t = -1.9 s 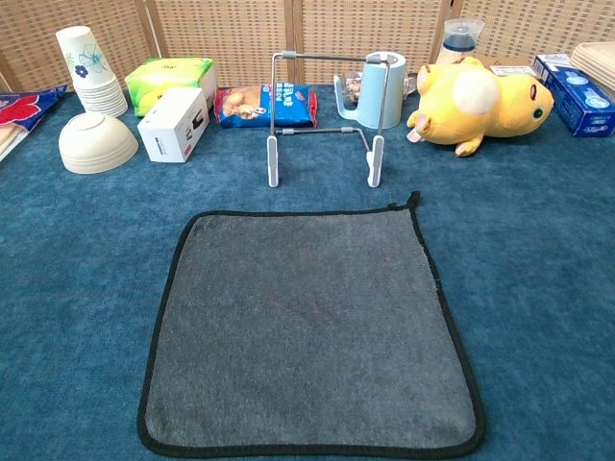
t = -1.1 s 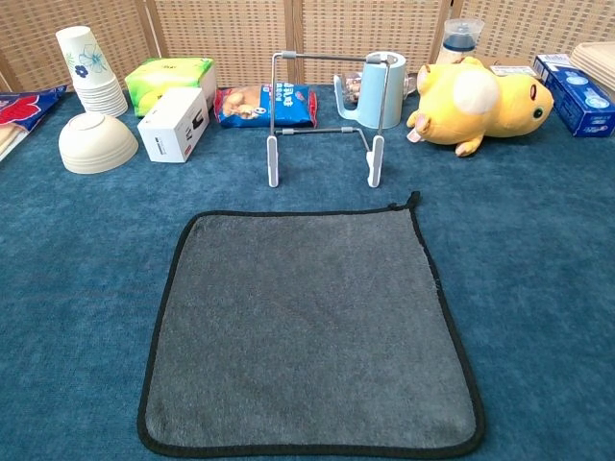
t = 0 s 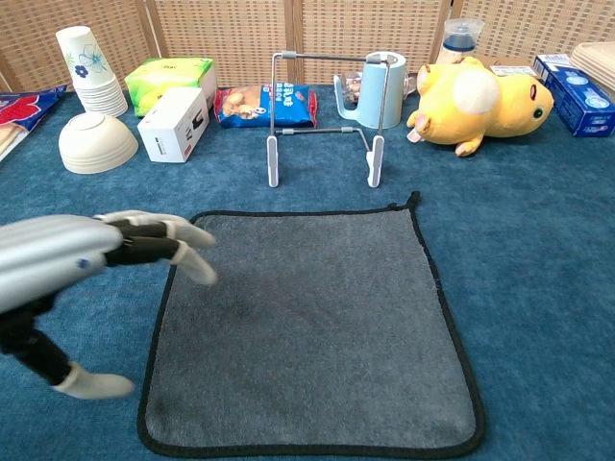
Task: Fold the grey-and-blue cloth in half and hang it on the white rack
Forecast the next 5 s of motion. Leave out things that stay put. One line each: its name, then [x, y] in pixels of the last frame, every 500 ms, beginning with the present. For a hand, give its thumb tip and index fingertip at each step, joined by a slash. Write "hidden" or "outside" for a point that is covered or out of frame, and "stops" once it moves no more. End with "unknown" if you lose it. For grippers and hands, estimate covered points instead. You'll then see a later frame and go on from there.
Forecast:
left robot hand: [129, 387]/[211, 280] [225, 421]/[308, 322] [275, 452]/[357, 355] [293, 459]/[372, 367] [304, 459]/[381, 370] [309, 450]/[377, 361] [312, 437]/[373, 358] [314, 426]/[371, 357] [316, 415]/[367, 358] [309, 437]/[362, 374] [305, 451]/[367, 371]

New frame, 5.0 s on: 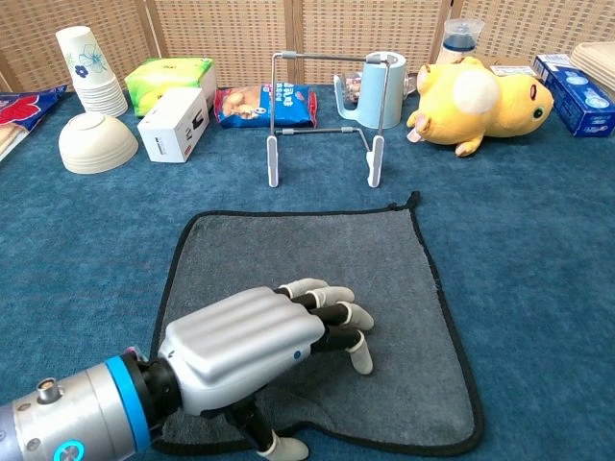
grey-and-blue cloth: [311, 329] [311, 327] [312, 325] [311, 319] [311, 303] [307, 284] [302, 271] [302, 264] stops
left robot hand: [305, 451]/[367, 371] [317, 421]/[363, 366] [322, 402]/[343, 379] [319, 385]/[320, 375] [328, 323]/[328, 315] [316, 267]/[316, 256] [313, 236]/[313, 225] [313, 226]/[315, 215] [313, 223]/[326, 201] [315, 227]/[353, 165] [293, 248]/[342, 170]

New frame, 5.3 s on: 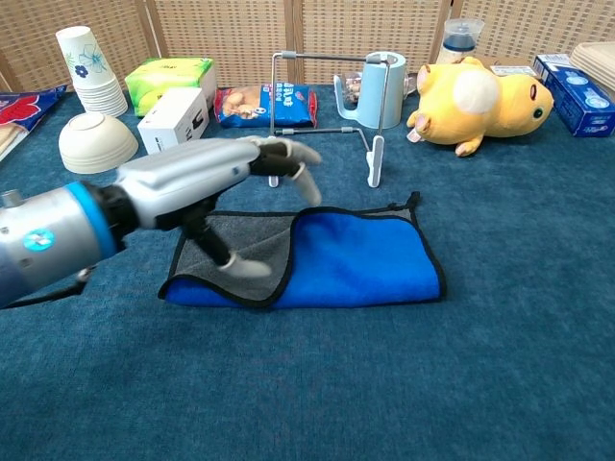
left robot hand: [268, 270]/[316, 203] [196, 310]/[246, 246] [210, 308]/[249, 253] [235, 293]/[251, 262] [238, 275]/[236, 265] [230, 255]/[223, 245] [214, 226]/[202, 219] [212, 224]/[204, 207] [211, 225]/[233, 147] [211, 212]/[232, 129] [212, 221]/[237, 134]

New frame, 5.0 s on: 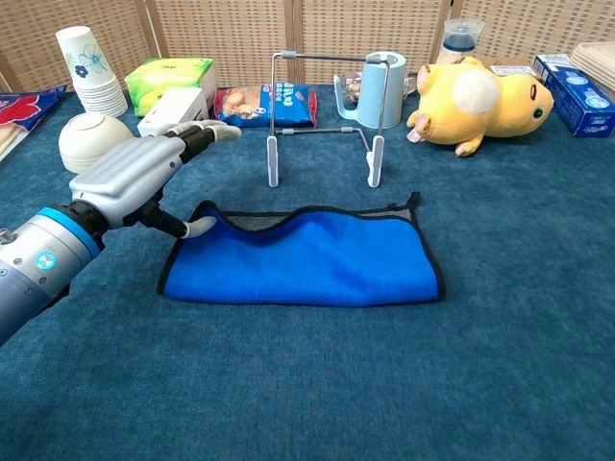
left robot hand: [213, 221]/[238, 134] [202, 225]/[225, 136] [223, 225]/[244, 114] [225, 235]/[258, 142] [125, 209]/[158, 107] [53, 183]/[83, 74] outside outside outside outside outside
right robot hand: outside outside outside outside outside outside [473, 236]/[409, 143] [425, 231]/[367, 147] [406, 244]/[350, 177] [405, 261]/[361, 220] [410, 264]/[380, 242]

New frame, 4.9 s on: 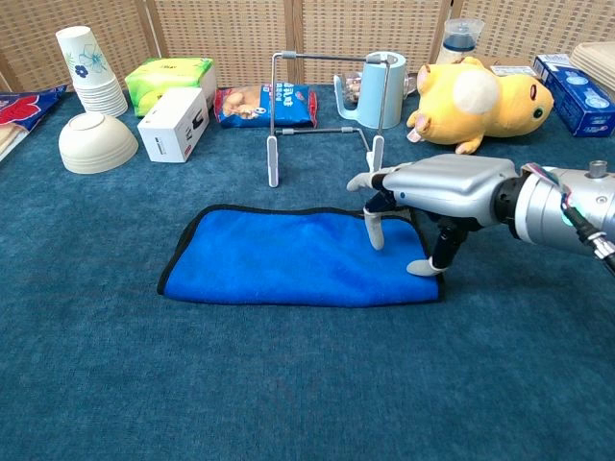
right robot hand: [409, 268]/[379, 246] [412, 252]/[382, 230] [398, 268]/[362, 246] [404, 280]/[369, 258] [403, 259]/[367, 236] [399, 248]/[358, 223] [404, 246]/[367, 221] [406, 242]/[370, 218] [411, 232]/[374, 207] [408, 231]/[369, 203] [408, 228]/[367, 197]

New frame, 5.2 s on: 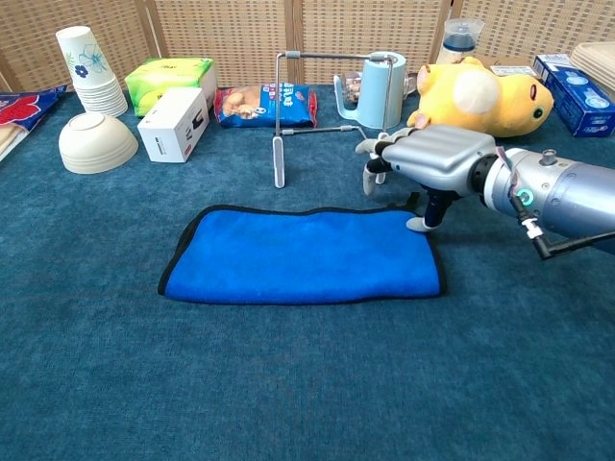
left robot hand: outside outside [0, 223]/[13, 102] [28, 237]/[81, 136] [65, 237]/[139, 150] [109, 248]/[189, 176] [148, 258]/[227, 199] [164, 259]/[238, 203] [174, 257]/[240, 210] [184, 255]/[240, 219] [190, 261]/[236, 235]
right robot hand: [409, 224]/[369, 193] [411, 218]/[369, 184] [432, 205]/[381, 161] [535, 169]/[486, 114] [603, 148]/[580, 90] outside outside outside outside outside outside

